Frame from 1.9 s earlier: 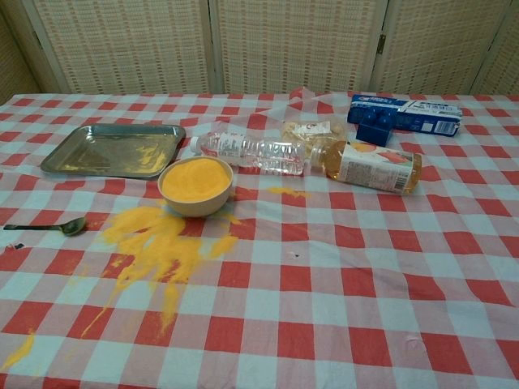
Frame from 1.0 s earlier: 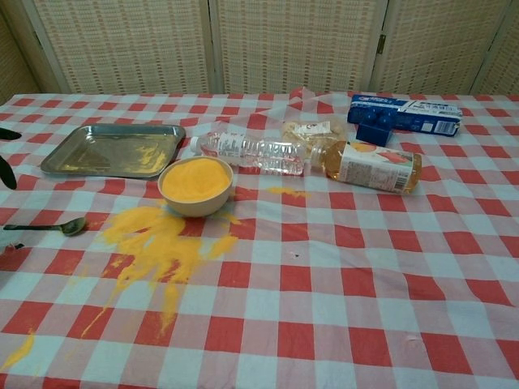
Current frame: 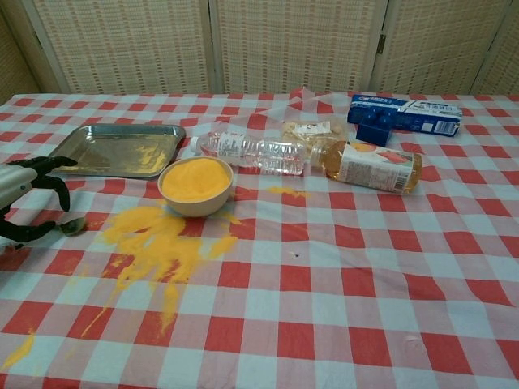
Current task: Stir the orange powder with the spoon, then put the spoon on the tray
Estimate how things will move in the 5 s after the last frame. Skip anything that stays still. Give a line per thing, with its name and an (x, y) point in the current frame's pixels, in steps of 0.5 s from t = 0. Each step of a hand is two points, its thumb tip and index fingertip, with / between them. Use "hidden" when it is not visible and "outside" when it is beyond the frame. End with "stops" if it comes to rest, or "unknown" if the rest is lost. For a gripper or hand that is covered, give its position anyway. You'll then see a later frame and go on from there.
long-handled metal spoon: (49, 227) (49, 227) (47, 227) (43, 222) (58, 194) (111, 149) (169, 162) (179, 178) (179, 177) (174, 181) (174, 191)
five-fingered robot hand: (54, 224)/(66, 210) (55, 231)/(63, 220) (57, 232)/(61, 224) (55, 226)/(58, 218) (71, 198)/(72, 191) (122, 153)/(124, 146) (175, 166)/(178, 160) (178, 172)/(191, 156) (145, 150)/(164, 154) (131, 152)/(145, 167) (131, 170)/(141, 190)

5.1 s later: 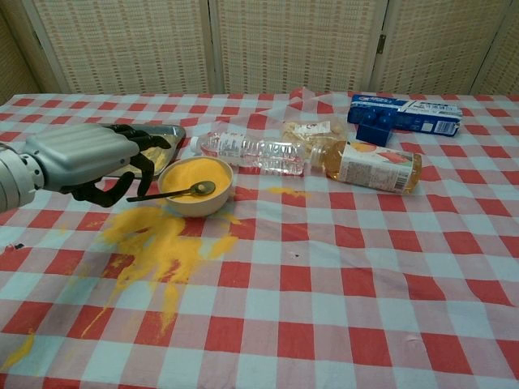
long-handled metal spoon: (174, 194) (187, 198) (199, 199) (204, 199) stops
five-fingered robot hand: (131, 174)/(141, 195) (153, 191)/(165, 205) (173, 201)/(189, 208) (182, 196)/(212, 173) (182, 217)/(197, 194) (197, 223)/(210, 199) (208, 223)/(217, 203) (204, 217)/(208, 205) (205, 217)/(208, 206) stops

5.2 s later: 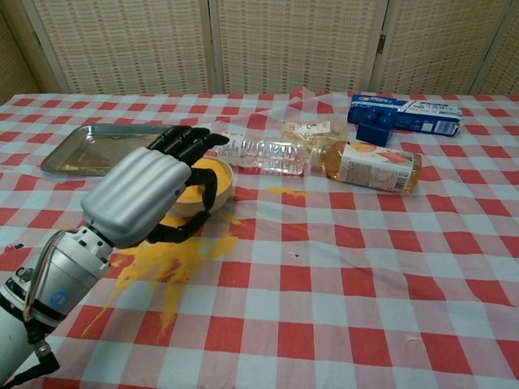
long-handled metal spoon: (208, 198) (208, 199) (208, 195) (199, 178) (195, 160) (189, 157) (183, 165) (180, 152) (184, 147) (180, 160) (174, 164)
five-fingered robot hand: (208, 214)/(208, 207) (211, 214)/(212, 207) (213, 210)/(215, 205) (212, 183)/(211, 178) (195, 148)/(195, 143) (183, 133)/(183, 128) (176, 137)/(175, 132) (170, 124)/(169, 119) (173, 119)/(173, 114) (169, 135)/(168, 131) (160, 136)/(158, 132)

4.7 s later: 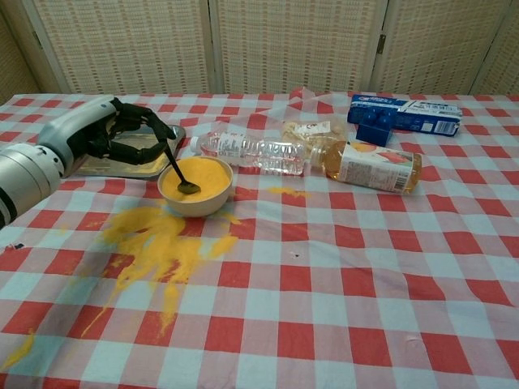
long-handled metal spoon: (176, 168) (173, 160) (174, 148) (177, 143) (176, 146) (175, 153) (175, 146) (177, 146) (181, 160) (185, 168) (184, 166)
five-fingered robot hand: (164, 144)/(164, 140) (158, 131)/(157, 127) (160, 119)/(158, 115) (163, 115)/(161, 111) (162, 123)/(161, 120) (162, 128)/(160, 125) (161, 119)/(159, 115) (164, 122)/(162, 118) (169, 138)/(167, 133) (172, 140)/(170, 135) (166, 136)/(164, 132)

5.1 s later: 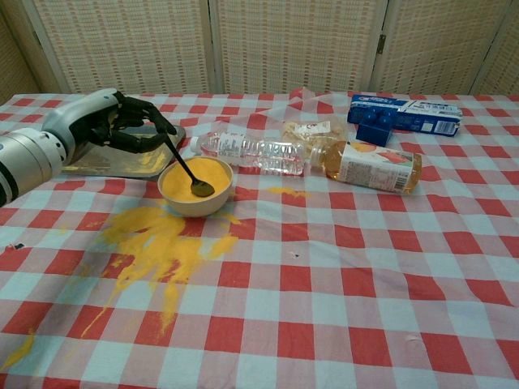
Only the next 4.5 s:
long-handled metal spoon: (183, 165) (179, 145) (185, 143) (163, 125) (130, 106) (106, 110) (116, 126) (109, 142) (111, 158) (111, 158)
five-fingered robot hand: (165, 135)/(162, 131) (163, 117)/(161, 113) (168, 114)/(165, 110) (145, 96)/(142, 92) (113, 79)/(110, 75) (92, 85)/(89, 82) (104, 100)/(103, 97) (94, 104)/(101, 100) (92, 100)/(91, 79) (23, 172)/(42, 110)

